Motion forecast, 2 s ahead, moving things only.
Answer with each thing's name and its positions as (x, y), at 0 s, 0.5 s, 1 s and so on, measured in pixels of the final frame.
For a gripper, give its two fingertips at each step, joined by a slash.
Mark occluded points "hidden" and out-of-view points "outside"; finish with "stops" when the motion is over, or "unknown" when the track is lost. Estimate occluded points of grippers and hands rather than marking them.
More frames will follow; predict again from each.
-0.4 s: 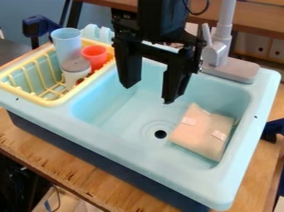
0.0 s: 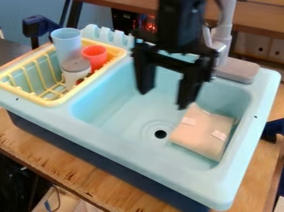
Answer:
folded beige cloth: (203, 132) (203, 132) (203, 132) (202, 133) (197, 139)
black robot gripper: (145, 92)/(182, 108) (179, 100)/(214, 115) (189, 104)/(222, 119) (186, 115)/(218, 129) (180, 128)/(211, 143)

